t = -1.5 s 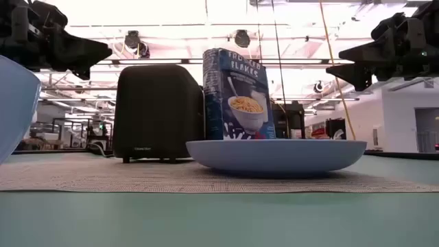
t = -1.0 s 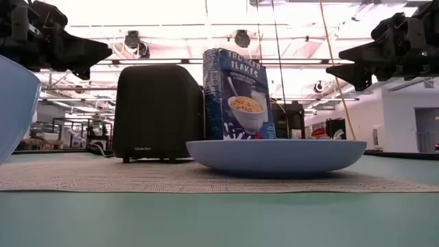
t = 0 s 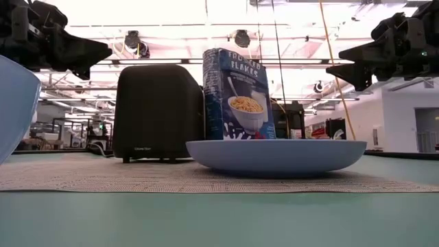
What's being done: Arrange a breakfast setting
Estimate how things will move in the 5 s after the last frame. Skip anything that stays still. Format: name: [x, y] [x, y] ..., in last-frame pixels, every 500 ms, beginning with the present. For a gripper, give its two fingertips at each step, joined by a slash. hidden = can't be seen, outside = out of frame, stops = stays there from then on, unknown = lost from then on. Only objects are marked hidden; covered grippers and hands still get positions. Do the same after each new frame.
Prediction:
robot's left gripper: [112, 52]/[108, 47] [112, 52]/[108, 47] [112, 52]/[108, 47] [112, 48]/[108, 43] [103, 7]/outside [100, 8]/outside [115, 20]/outside [163, 24]/[171, 7] [186, 37]/[196, 22] [195, 47]/[210, 29] [197, 66]/[215, 53]

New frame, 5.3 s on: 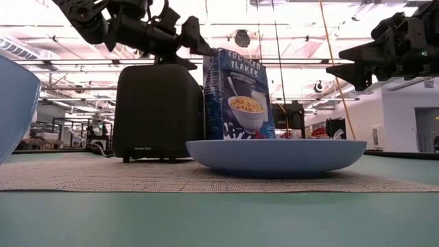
blue Frosted Flakes cereal box: [238, 105] [238, 105] [238, 105] [238, 105] [238, 105] [238, 105] [239, 105] [239, 81] [240, 57] [239, 43] [238, 38]
robot's left gripper: [198, 67]/[216, 54] [202, 66]/[220, 52] [214, 75]/[233, 63] [214, 75]/[234, 63] [218, 73]/[230, 65] [222, 70]/[225, 69] [223, 68]/[224, 68] [221, 51]/[221, 51] [215, 17]/[215, 17] outside outside
robot's right gripper: [341, 69]/[330, 82] [341, 69]/[330, 82] [341, 70]/[330, 82] [341, 70]/[330, 82] [341, 70]/[330, 82] [341, 70]/[330, 82] [341, 70]/[330, 82] [341, 70]/[330, 82] [341, 70]/[330, 82] [340, 64]/[330, 82] [340, 56]/[330, 76]

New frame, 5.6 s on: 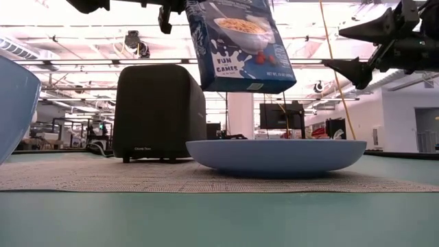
blue Frosted Flakes cereal box: [239, 38] [239, 33] [240, 29] [240, 26] [241, 24] [241, 19] [242, 14] [243, 8] [242, 9] [242, 12] [241, 13]
robot's right gripper: [339, 48]/[328, 74] [339, 47]/[328, 75] [342, 33]/[327, 65] [324, 47]/[315, 78] [310, 59]/[306, 88] [283, 66]/[282, 93] [274, 47]/[272, 78] [261, 11]/[256, 45] [259, 22]/[260, 52] [260, 25]/[261, 53] [263, 18]/[258, 47]

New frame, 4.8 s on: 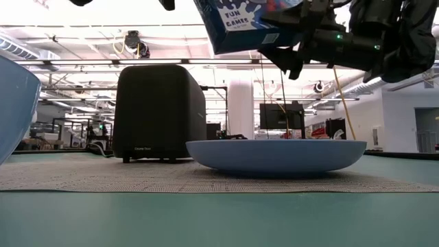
blue Frosted Flakes cereal box: [241, 14] [240, 13] [239, 11] [239, 10] [239, 9] [243, 7] [247, 7] [250, 5] stops
robot's right gripper: [262, 20]/[259, 49] [260, 13]/[256, 44] [257, 5]/[254, 34] [257, 8]/[254, 30] [257, 7]/[254, 30] outside/[268, 15] outside/[273, 15] outside/[276, 9] outside/[276, 9] stops

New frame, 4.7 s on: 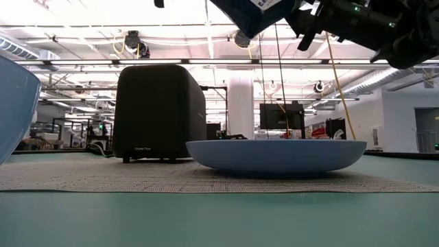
robot's right gripper: outside/[277, 8] outside/[278, 6] outside/[278, 8] outside outside outside outside outside stops

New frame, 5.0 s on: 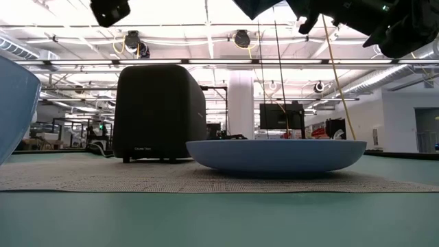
blue Frosted Flakes cereal box: [256, 1] [256, 1] [256, 1] [256, 1] [256, 1] [256, 1] [256, 1] [256, 1] [254, 1] [249, 2] [242, 3]
light blue bowl: [7, 110] [7, 110] [7, 110] [25, 100] [44, 90] [60, 88] [67, 121] [68, 134] stops
robot's left gripper: outside [83, 74]/[41, 27] [52, 131]/outside [36, 130]/[5, 119] [58, 122]/[57, 121] [97, 115]/[97, 115] [102, 121]/[102, 121] [99, 123]/[97, 119] [95, 76]/[92, 62] [129, 8]/outside outside

